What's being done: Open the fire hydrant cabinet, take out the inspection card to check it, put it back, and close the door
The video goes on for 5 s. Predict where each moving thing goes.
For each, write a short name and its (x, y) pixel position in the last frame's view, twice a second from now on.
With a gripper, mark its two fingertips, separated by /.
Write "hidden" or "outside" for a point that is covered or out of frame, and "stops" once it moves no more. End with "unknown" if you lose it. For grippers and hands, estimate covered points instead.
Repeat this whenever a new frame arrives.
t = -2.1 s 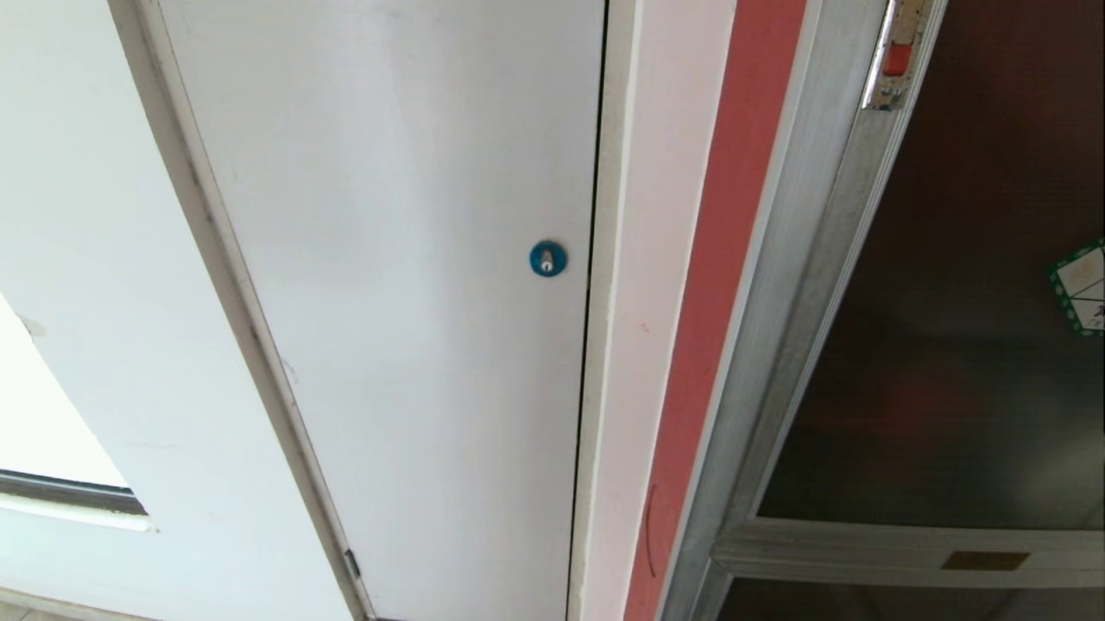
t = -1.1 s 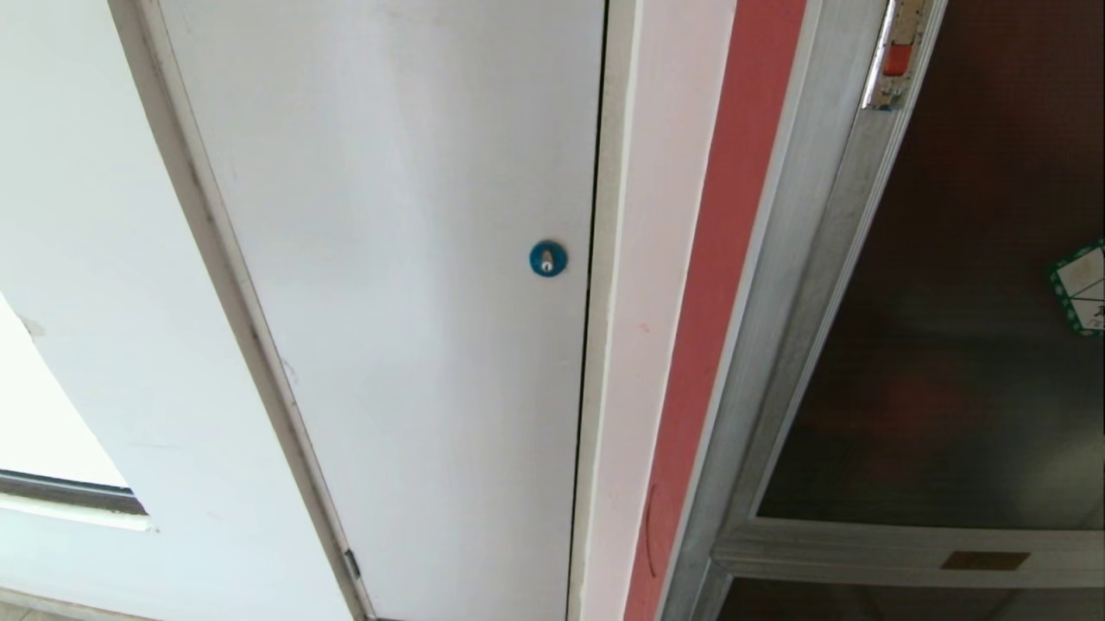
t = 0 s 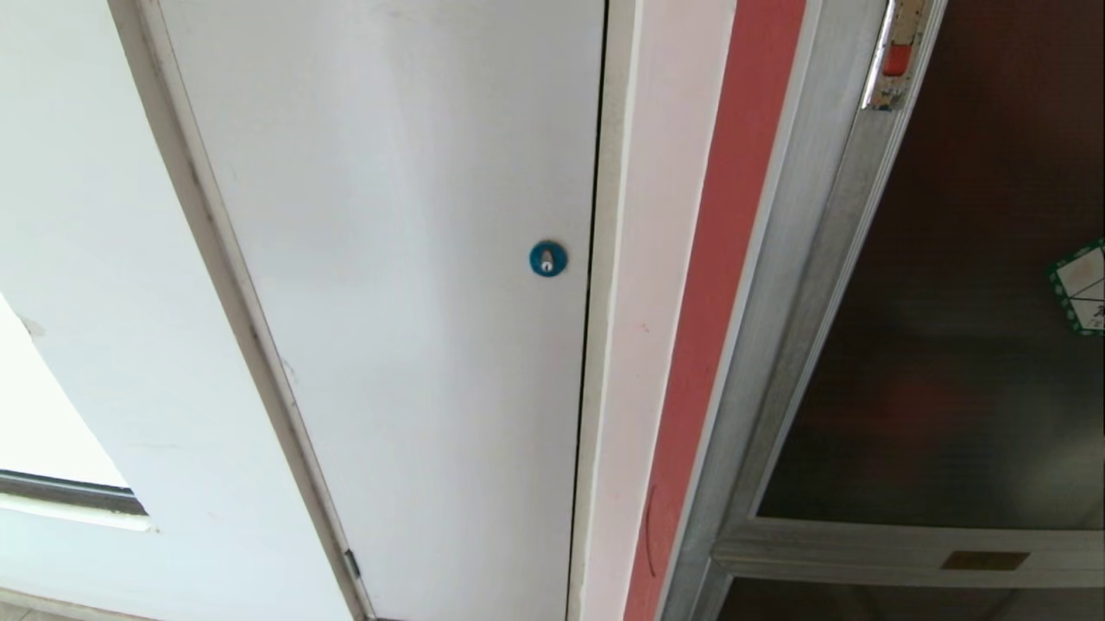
right gripper: outside outside (993, 167)/(986, 167) (913, 82)/(906, 84) (891, 59)/(886, 62) (884, 52)/(881, 56) (886, 69)/(881, 71) (902, 95)/(895, 95) (944, 110)/(939, 114) (906, 125)/(912, 119) (900, 83)/(924, 72)

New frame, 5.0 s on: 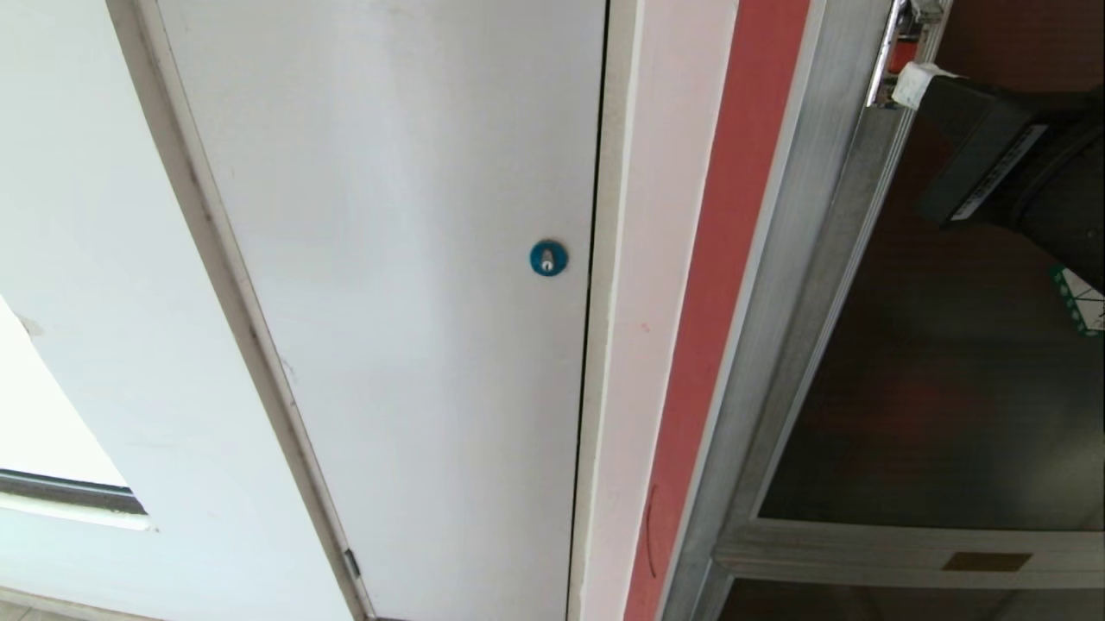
aluminium-framed glass cabinet door: (955, 302) (955, 302) (955, 302) (955, 302) (955, 302) (956, 302) (961, 307) (969, 317) (977, 329) (983, 337) (983, 338)
right gripper: (900, 83)/(924, 72) (885, 49)/(964, 42) (871, 25)/(977, 19) (854, 16)/(951, 8) (882, 23)/(937, 13) (897, 24)/(937, 13) (915, 20)/(956, 9) (950, 17)/(990, 4) (983, 16)/(1021, 3) (1006, 16)/(1041, 4) (1020, 23)/(1047, 12)

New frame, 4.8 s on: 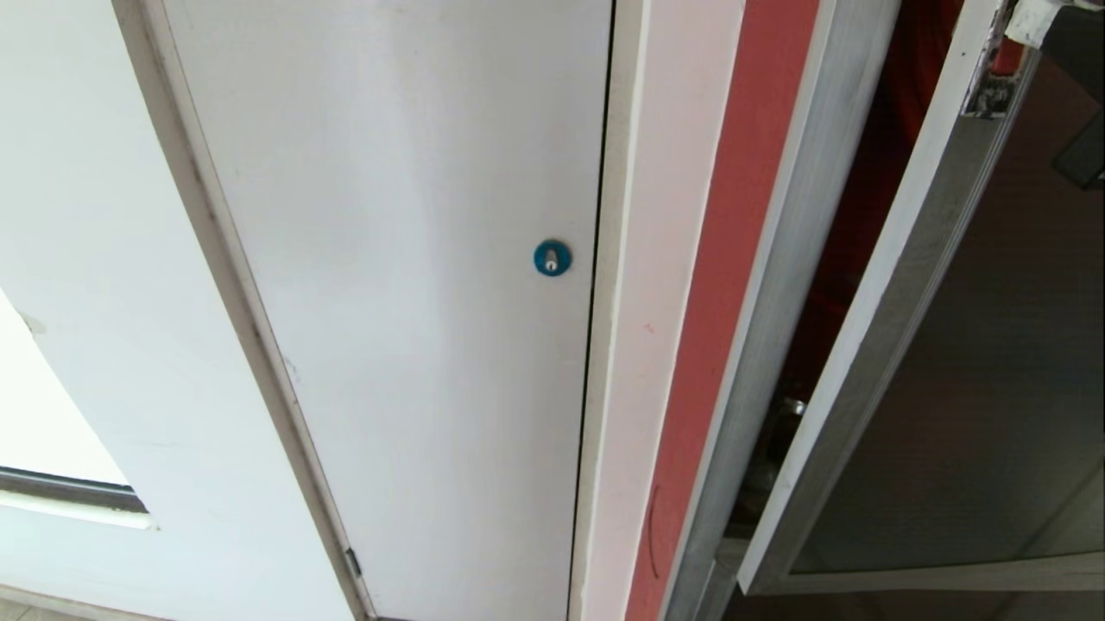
right gripper: (1015, 17)/(1050, 5) (1028, 32)/(1043, 21) (1015, 41)/(1027, 31) (1017, 39)/(1029, 29) (1049, 52)/(1061, 42) outside outside outside outside outside outside

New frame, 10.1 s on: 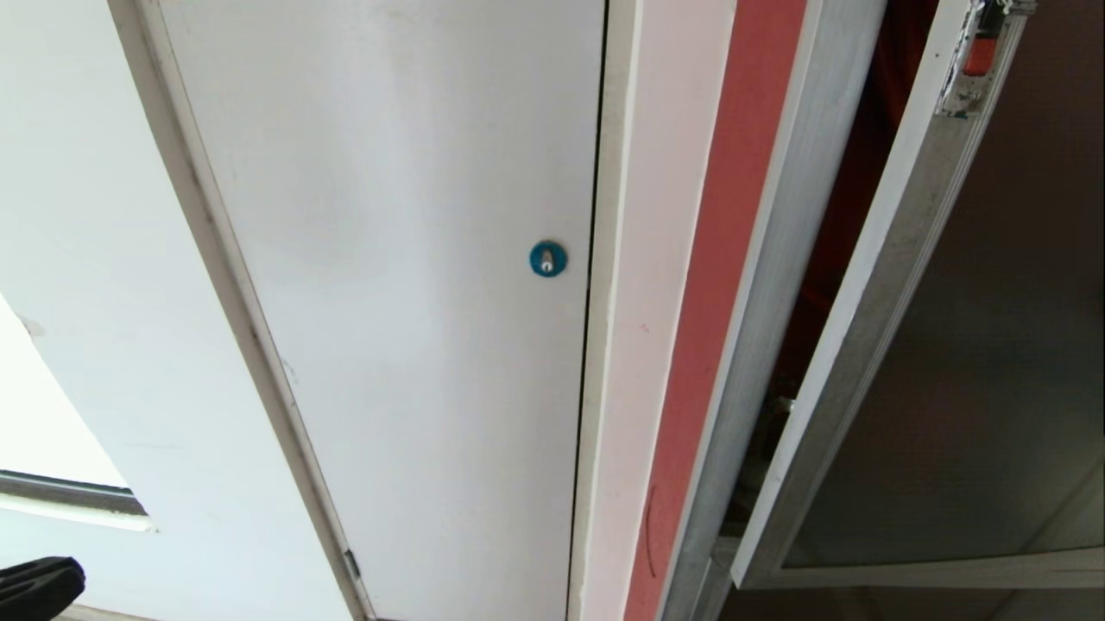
left gripper: (81, 581)/(76, 566) (147, 510)/(142, 494) (172, 498)/(169, 482) (196, 480)/(193, 465) (214, 462)/(212, 446) (242, 454)/(240, 438) (271, 453)/(269, 437) (299, 454)/(297, 439) (323, 455)/(322, 440) (337, 455)/(335, 440) (388, 448)/(387, 434)

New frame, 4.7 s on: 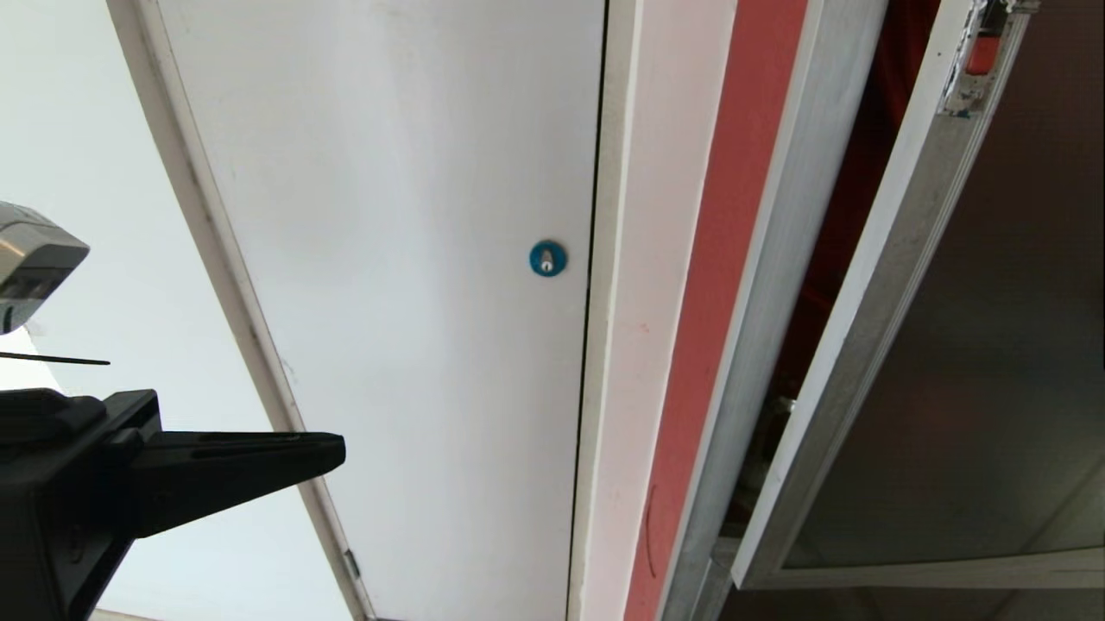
aluminium-framed glass cabinet door: (977, 333) (977, 333) (977, 333) (977, 333) (977, 333) (977, 333) (977, 333) (977, 333) (980, 339) (990, 362) (1011, 412)
left gripper: (342, 455)/(340, 440) (428, 442)/(427, 429) (557, 422)/(557, 410) (665, 406)/(665, 396) (722, 405)/(722, 394) (779, 403)/(779, 392) (806, 384)/(806, 374) (812, 375)/(811, 366) (824, 385)/(823, 376) (863, 424)/(862, 415) (918, 482)/(918, 473)

